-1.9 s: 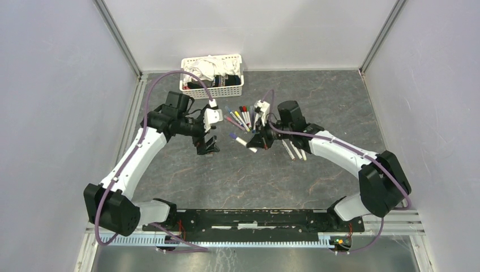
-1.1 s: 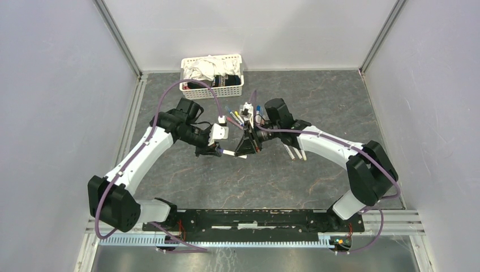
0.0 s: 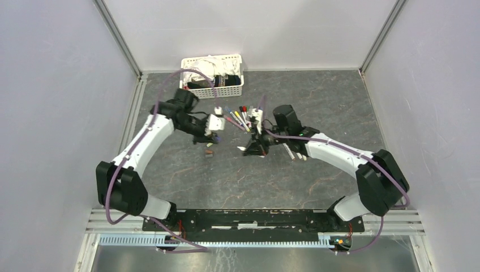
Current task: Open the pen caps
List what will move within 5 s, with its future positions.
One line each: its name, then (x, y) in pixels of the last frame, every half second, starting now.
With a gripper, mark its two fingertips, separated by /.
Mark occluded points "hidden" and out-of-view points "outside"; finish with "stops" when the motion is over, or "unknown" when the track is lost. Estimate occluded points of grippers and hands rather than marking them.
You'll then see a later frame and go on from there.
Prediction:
white marker body: (251, 152) (288, 144) (302, 146) (316, 148) stops
red pen: (262, 128) (262, 128) (262, 128) (262, 128) (262, 128) (262, 128) (265, 129) (271, 129) (259, 134) (236, 157) (233, 159)
clear pen cap: hidden (263, 118) (263, 118) (263, 118) (263, 118) (263, 118) hidden (268, 115) hidden (221, 153) (219, 153)
robot's left gripper: (218, 141)/(218, 142) (209, 139)/(209, 140) (215, 145)/(216, 145) (215, 141)/(218, 149) (213, 109)/(222, 125) (192, 97)/(207, 112) (193, 105)/(207, 120) (198, 111)/(210, 126) (213, 130)/(218, 149) (219, 137)/(219, 158) (221, 151)/(219, 160)
robot's right gripper: (243, 152)/(243, 152) (280, 142)/(280, 142) (316, 148)/(317, 148) (314, 143)/(318, 143) (306, 134)/(314, 134) (264, 123)/(271, 121) (262, 132)/(266, 131) (271, 132)/(271, 132) (249, 133)/(249, 133) (237, 158)/(237, 158) (234, 158)/(234, 158)

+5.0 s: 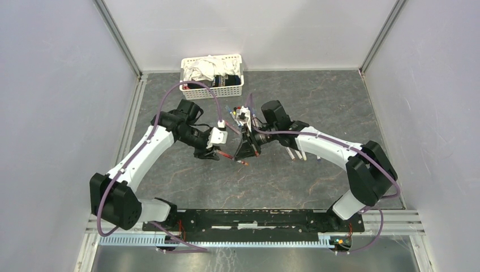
red pen: (233, 159) (233, 158) (236, 158) (264, 156) (296, 147) (305, 148) stops
robot's left gripper: (221, 152)/(220, 159) (221, 156)/(221, 158) (220, 156)/(219, 158) (210, 141)/(210, 143) (221, 145)/(222, 149) (220, 140)/(222, 147) (209, 96)/(219, 117) (202, 103)/(214, 121) (203, 113)/(215, 131) (203, 116)/(215, 133) (204, 117)/(215, 135)
robot's right gripper: (234, 158)/(234, 158) (224, 162)/(225, 156) (222, 162)/(222, 162) (252, 167)/(252, 166) (293, 139)/(293, 139) (303, 140)/(304, 140) (302, 140)/(306, 139) (263, 115)/(268, 114) (258, 121)/(261, 120) stops

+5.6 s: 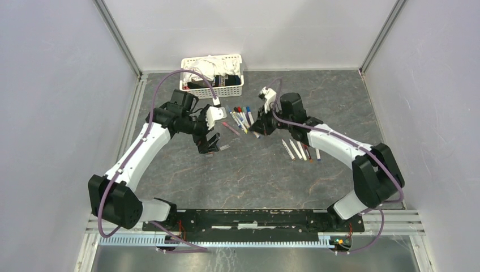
white pen with light blue cap: (252, 129) (243, 144) (236, 157) (239, 154) (242, 150) (243, 153) (244, 160) (245, 166) (236, 165) (227, 161) (217, 158)
robot's left gripper: (214, 130)/(219, 149) (223, 139)/(222, 158) (223, 156)/(223, 157) (224, 156)/(224, 158) (231, 147)/(231, 148) (233, 143)/(233, 144) (207, 139)/(207, 140) (205, 144)/(203, 155) (225, 156)/(221, 173) (225, 165)/(225, 166) (222, 163)/(222, 164)
robot's right gripper: (250, 128)/(251, 128) (240, 160)/(241, 159) (236, 157)/(236, 157) (227, 163)/(227, 162) (236, 156)/(237, 155) (240, 152)/(241, 151) (251, 158)/(252, 157) (258, 179)/(258, 178) (237, 168)/(237, 167) (232, 165)/(233, 165) (226, 163)/(226, 163)

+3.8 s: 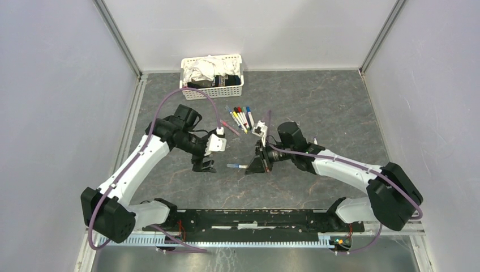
white pen with light blue cap: (241, 167) (231, 163) (222, 160) (212, 156) (203, 152) (193, 149) (184, 145) (205, 157) (223, 166) (227, 165) (228, 165)
robot's left gripper: (220, 151)/(216, 171) (226, 162)/(224, 170) (224, 164)/(224, 165) (223, 158)/(222, 167) (223, 161)/(223, 162) (221, 161)/(221, 162) (179, 144)/(179, 146) (199, 159)/(199, 160) (216, 165)/(215, 166) (216, 163)/(215, 166) (216, 159)/(213, 169)
robot's right gripper: (245, 172)/(245, 171) (233, 165)/(233, 164) (227, 164)/(228, 161) (225, 163)/(225, 163) (224, 163)/(224, 163) (222, 163)/(222, 162) (249, 168)/(249, 167) (250, 169)/(252, 165) (219, 166)/(222, 157) (216, 167)/(216, 167) (216, 167)/(216, 167)

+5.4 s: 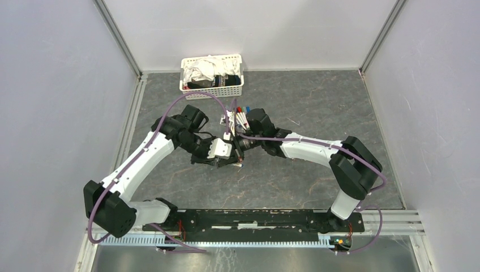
white pen with light blue cap: (229, 163) (245, 169) (255, 174) (254, 176) (252, 173) (250, 171) (248, 169) (246, 166) (244, 164) (242, 162) (240, 159)
robot's left gripper: (215, 162)/(215, 164) (215, 162)/(214, 164) (187, 151)/(187, 151) (219, 163)/(213, 178) (226, 168)/(226, 169) (223, 167)/(223, 169) (220, 161)/(220, 162) (220, 154)/(218, 166) (224, 158)/(223, 164) (223, 160)/(222, 162) (217, 160)/(215, 167)
robot's right gripper: (217, 165)/(217, 165) (217, 164)/(217, 164) (253, 183)/(253, 182) (238, 174)/(238, 174) (231, 172)/(232, 167) (231, 168)/(235, 153) (230, 167)/(230, 164) (227, 166)/(227, 165) stops

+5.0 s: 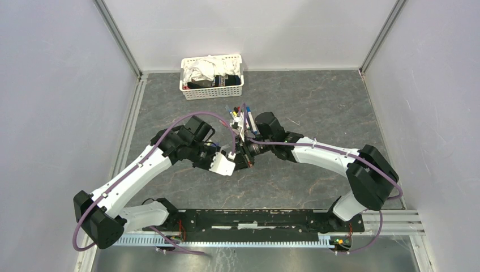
white pen with light blue cap: (240, 159) (239, 160) (238, 160) (238, 160) (239, 161) (249, 167) (250, 168) (242, 163) (238, 160) (248, 167) (252, 171)
robot's left gripper: (217, 160)/(215, 167) (222, 157)/(219, 165) (222, 160)/(221, 162) (224, 158)/(222, 164) (224, 159)/(223, 161) (220, 156)/(219, 158) (182, 142)/(182, 142) (225, 156)/(220, 172) (228, 158)/(227, 161) (226, 158)/(225, 160) (184, 147)/(184, 147)
robot's right gripper: (227, 170)/(228, 169) (227, 170)/(227, 169) (227, 169)/(227, 166) (224, 167)/(224, 167) (223, 167)/(223, 166) (220, 164)/(221, 163) (259, 191)/(260, 190) (231, 169)/(231, 168) (226, 167)/(227, 166) (227, 166)/(227, 166) (251, 182)/(252, 182)

